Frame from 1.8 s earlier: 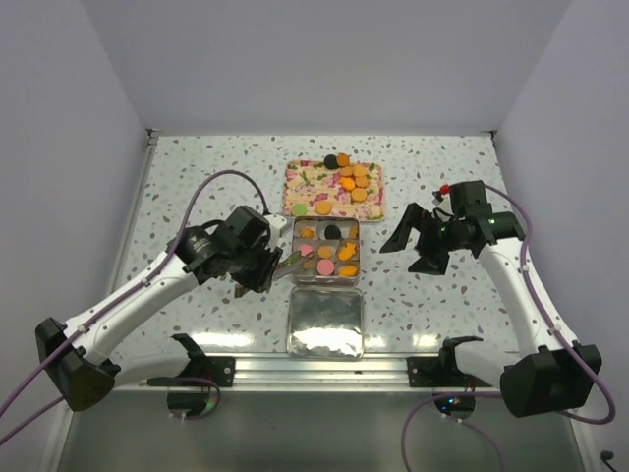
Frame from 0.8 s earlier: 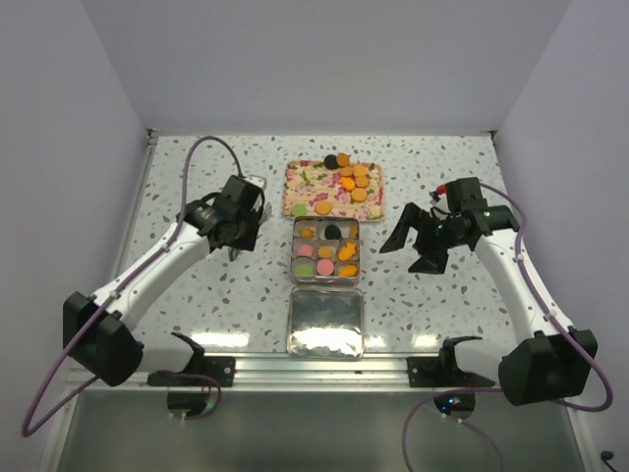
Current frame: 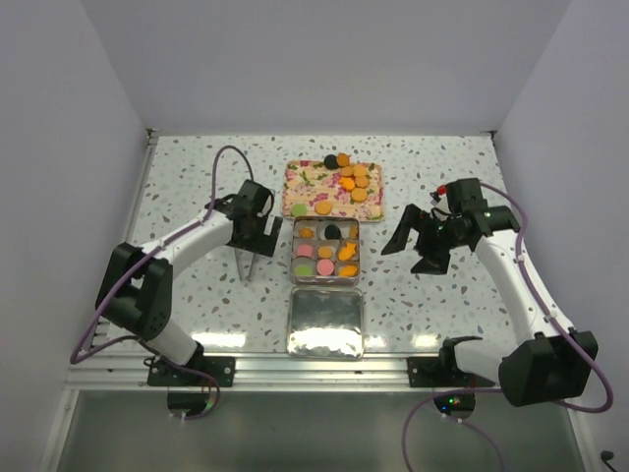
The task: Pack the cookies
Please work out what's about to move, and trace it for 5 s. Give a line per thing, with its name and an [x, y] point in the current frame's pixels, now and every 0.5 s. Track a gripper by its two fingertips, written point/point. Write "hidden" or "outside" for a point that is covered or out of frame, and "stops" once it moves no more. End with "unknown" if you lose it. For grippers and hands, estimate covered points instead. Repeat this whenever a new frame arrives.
pink tin lid with bunny picture: [325, 322] [325, 322] [325, 322] [325, 322] [325, 322] [325, 322] [327, 322] [335, 311] [333, 220] [335, 208] [326, 200]
robot's left gripper: [235, 245]/[267, 253] [209, 208]/[246, 209] [184, 241]/[220, 234] [193, 239]/[228, 233] [198, 242]/[233, 236] [200, 245]/[235, 240] [197, 244]/[233, 240] [200, 222]/[236, 219] [252, 198]/[278, 212] [279, 202]/[296, 221] [300, 202]/[301, 203]
robot's right gripper: [383, 252]/[411, 270] [383, 229]/[411, 243] [395, 228]/[423, 234] [382, 250]/[409, 259] [369, 313]/[394, 318] [358, 314]/[374, 317] [361, 316]/[362, 316] [371, 307]/[372, 307] [379, 215]/[379, 215] [381, 202]/[381, 202] [367, 197]/[379, 199]

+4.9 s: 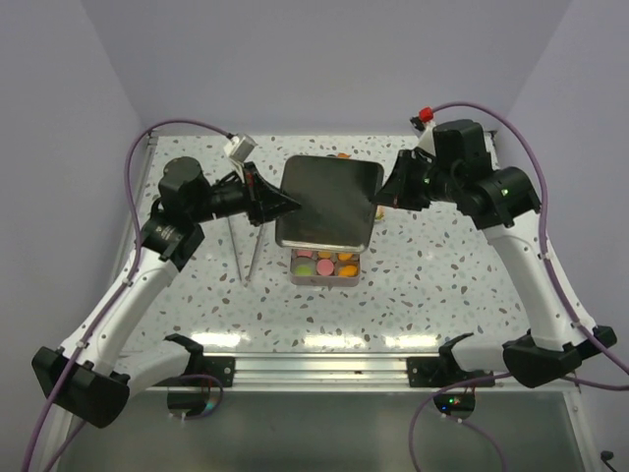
pink tin lid with bunny picture: [329, 204] [298, 176] [311, 175] [311, 175] [320, 167] [337, 194] [337, 214] [336, 240] [336, 246] stops
robot's left gripper: [300, 203]/[301, 204] [275, 179]/[277, 180] [285, 185]/[288, 187] [300, 190]/[303, 192] [290, 178]/[321, 211] [252, 158]/[289, 184] [262, 208]/[284, 215] [268, 229]/[287, 232] [275, 237]/[292, 238] [279, 242]/[295, 242] [281, 245]/[296, 244]
robot's right gripper: [374, 199]/[376, 199] [360, 181]/[394, 188] [323, 143]/[340, 167] [320, 155]/[322, 162] [326, 160]/[327, 162] [357, 180]/[359, 182] [352, 202]/[352, 204] [350, 233]/[350, 234] [349, 238]/[350, 241] [350, 238]/[355, 250] [350, 243]/[357, 253]

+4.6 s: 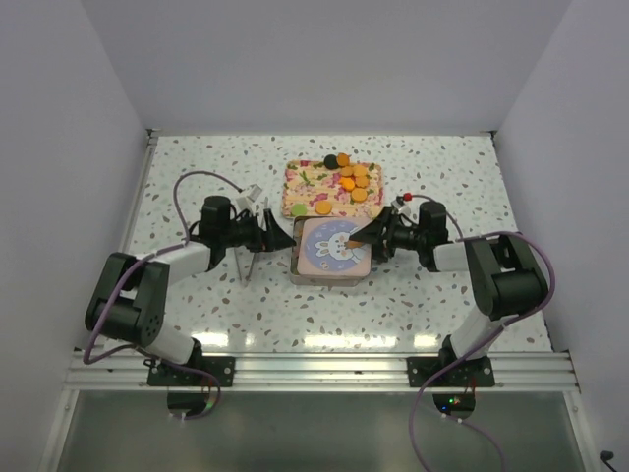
pink tin lid with bunny picture: [334, 247] [333, 248] [334, 250] [345, 252] [357, 254] [366, 256] stops
square cookie tin: [325, 251] [325, 251] [329, 252] [338, 255] [347, 258] [356, 260] stops
robot's left gripper: [279, 242]/[295, 242] [281, 245]/[296, 244] [282, 243]/[297, 243] [283, 243]/[297, 243] [283, 242]/[298, 241] [286, 243]/[301, 243] [305, 229]/[326, 234] [298, 235]/[321, 240] [287, 236]/[311, 241] [284, 244]/[308, 248] [284, 245]/[309, 249]
robot's right gripper: [350, 238]/[355, 250] [350, 244]/[357, 254] [353, 250]/[363, 259] [357, 250]/[369, 259] [363, 248]/[382, 259] [374, 244]/[399, 255] [377, 247]/[404, 258] [379, 245]/[406, 256] [378, 239]/[403, 250] [375, 226]/[399, 237] [372, 225]/[399, 235]

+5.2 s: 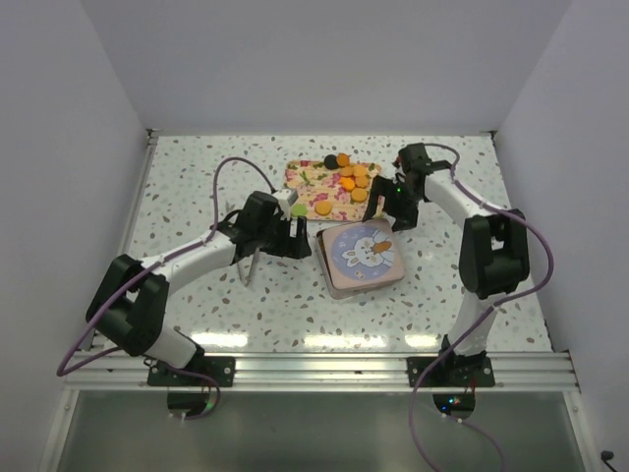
robot's left gripper: [286, 248]/[310, 252] [287, 249]/[311, 254] [287, 249]/[311, 254] [287, 249]/[311, 254] [287, 251]/[311, 256] [286, 254]/[309, 259] [301, 243]/[314, 247] [322, 233]/[322, 233] [324, 242]/[324, 242] [309, 225]/[327, 230] [291, 212]/[318, 219]
robot's right gripper: [364, 221]/[391, 230] [356, 219]/[383, 228] [363, 220]/[393, 228] [370, 234]/[400, 244] [368, 247]/[397, 259] [361, 248]/[391, 258] [361, 246]/[390, 258] [359, 246]/[389, 257] [359, 245]/[388, 256] [361, 244]/[391, 254] [373, 223]/[406, 231]

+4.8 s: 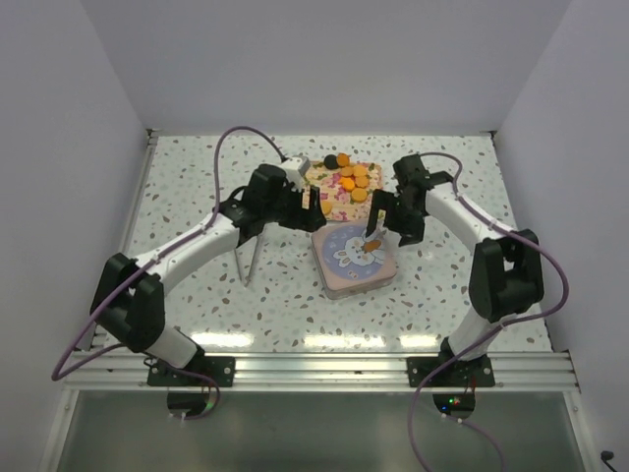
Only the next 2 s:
robot's left gripper: [300, 215]/[325, 221] [231, 197]/[265, 198] [184, 258]/[219, 252] [186, 247]/[219, 243] [191, 221]/[224, 221]
robot's right gripper: [368, 236]/[399, 244] [382, 202]/[416, 209] [407, 217]/[441, 220] [406, 225]/[439, 229] [403, 234]/[436, 237]

